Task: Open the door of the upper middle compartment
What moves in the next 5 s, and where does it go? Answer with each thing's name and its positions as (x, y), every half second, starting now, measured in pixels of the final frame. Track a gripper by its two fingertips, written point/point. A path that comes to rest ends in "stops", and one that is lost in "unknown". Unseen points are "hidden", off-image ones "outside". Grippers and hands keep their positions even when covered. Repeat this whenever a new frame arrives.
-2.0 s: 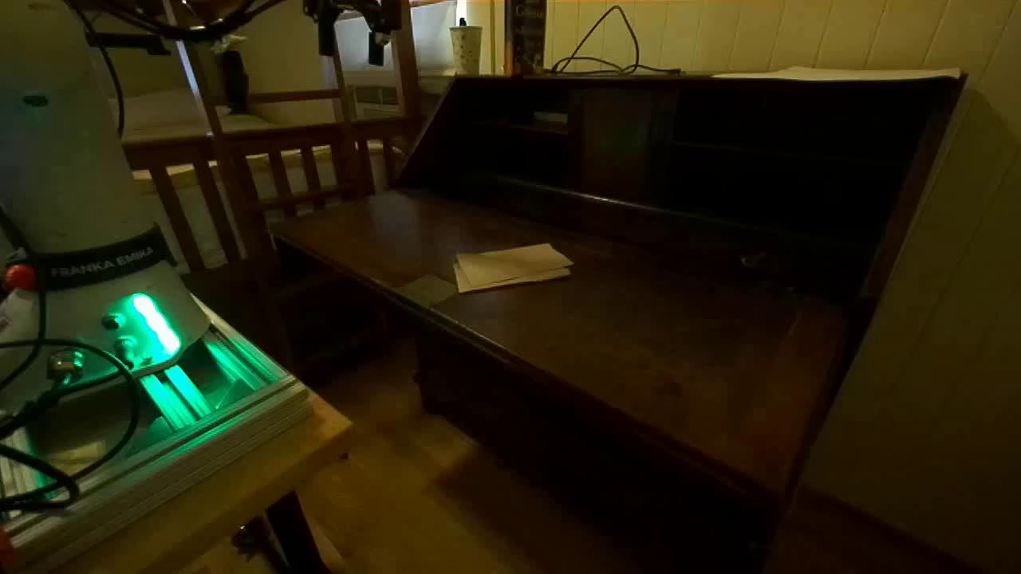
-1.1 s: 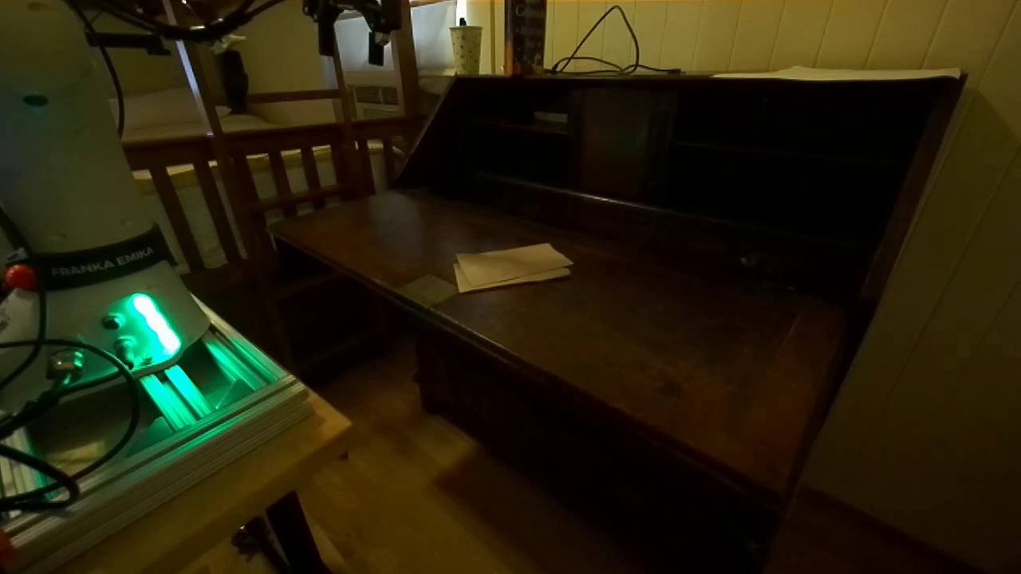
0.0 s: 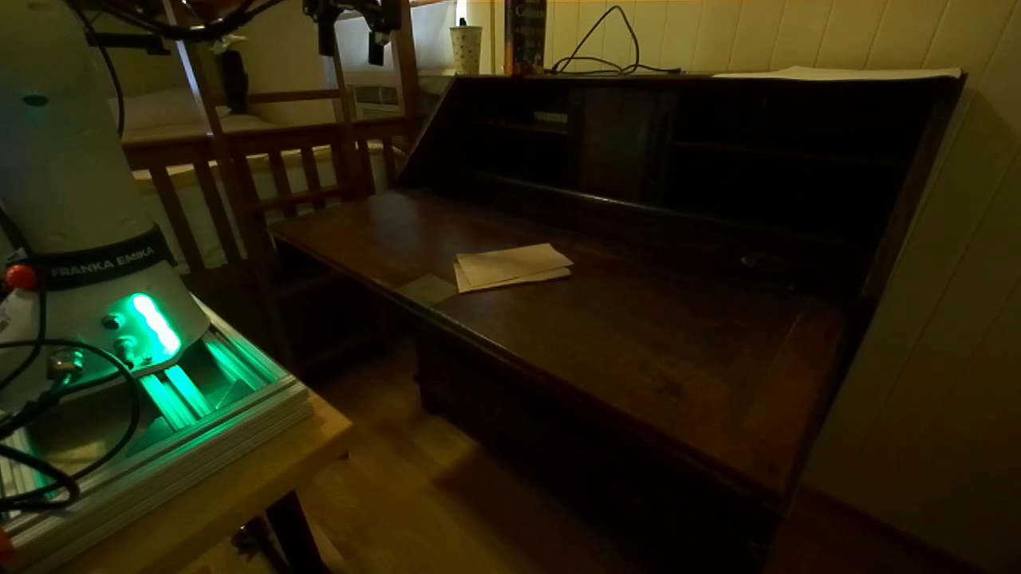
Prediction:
black robot gripper: (327, 56)/(377, 65) (353, 56)/(391, 64) (412, 78)/(433, 80) (448, 97)/(459, 88) (449, 106)/(467, 97) (450, 114)/(475, 106) (458, 118)/(486, 109) (463, 121)/(485, 112) (468, 127)/(480, 118) (489, 126)/(490, 117) (526, 105)/(516, 100)

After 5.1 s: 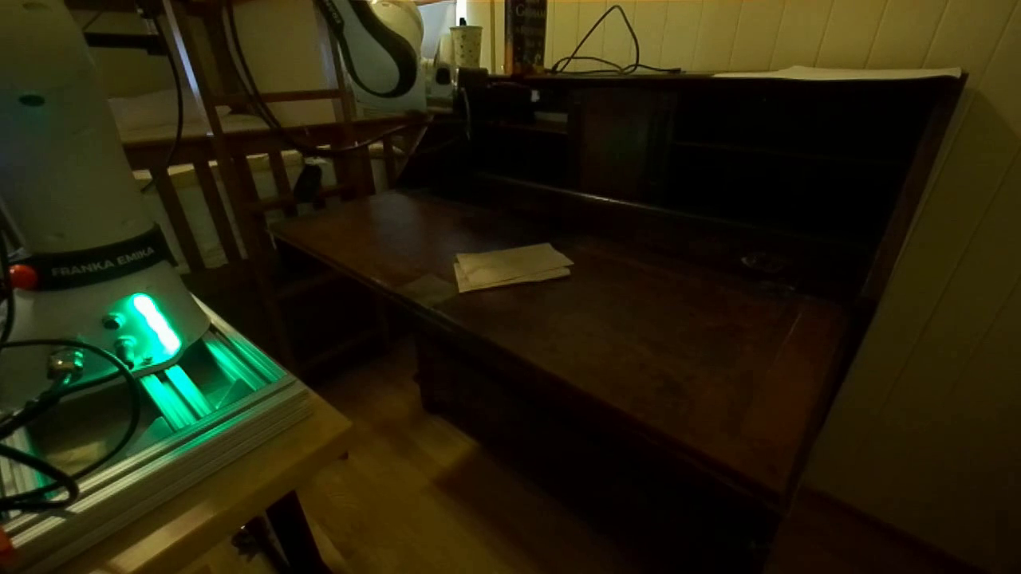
black robot gripper: (538, 97)/(525, 94) (545, 99)/(534, 96) (550, 99)/(539, 96) (555, 99)/(543, 97) (564, 102)/(551, 100) (573, 116)/(560, 114) (575, 124)/(563, 121) (582, 119)/(570, 118) (589, 117)/(578, 116) stops

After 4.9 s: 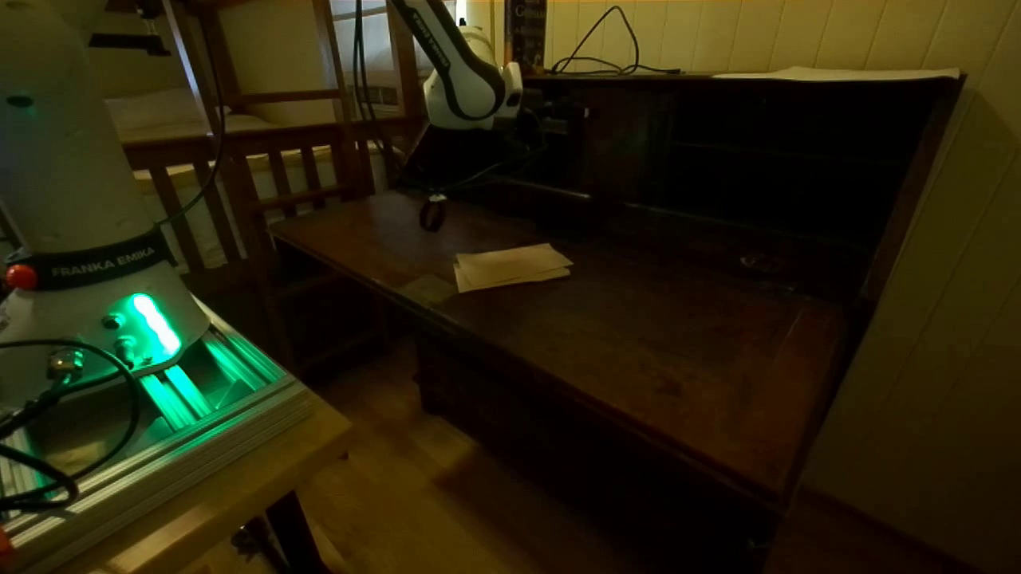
black robot gripper: (590, 113)/(582, 113) (593, 117)/(585, 117) (591, 137)/(583, 135) (581, 200)/(572, 195) (566, 219)/(560, 213) (564, 189)/(563, 182) (563, 159)/(565, 152) (564, 133)/(568, 126) (568, 111)/(572, 104) (579, 107)/(585, 102) (594, 141)/(599, 134)

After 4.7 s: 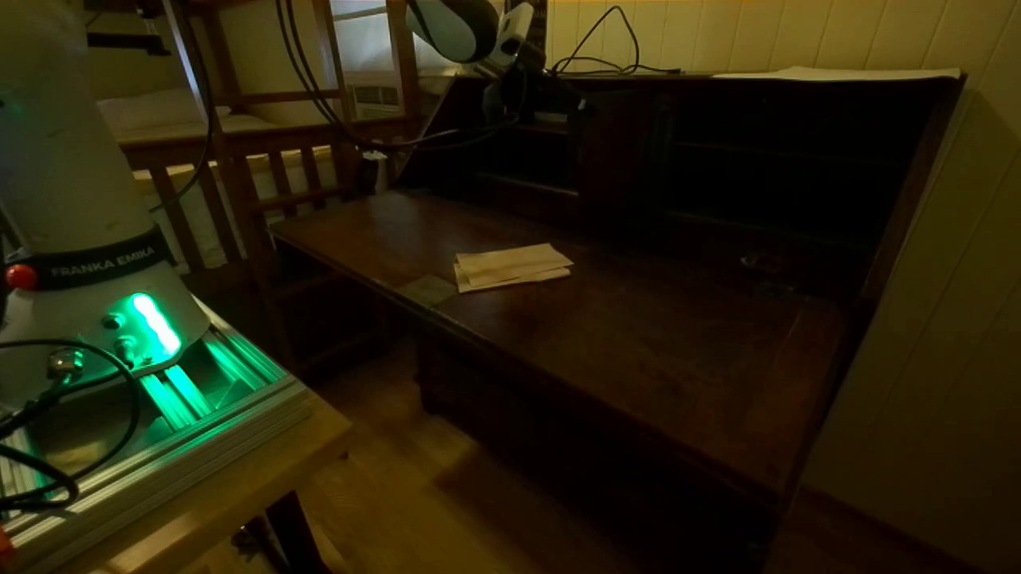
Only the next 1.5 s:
dark wooden compartment door: (614, 150) (626, 154) (642, 156) (657, 158)
black robot gripper: (584, 108)/(590, 104) (599, 158)/(604, 148) (613, 159)/(619, 151) (627, 158)/(633, 150)

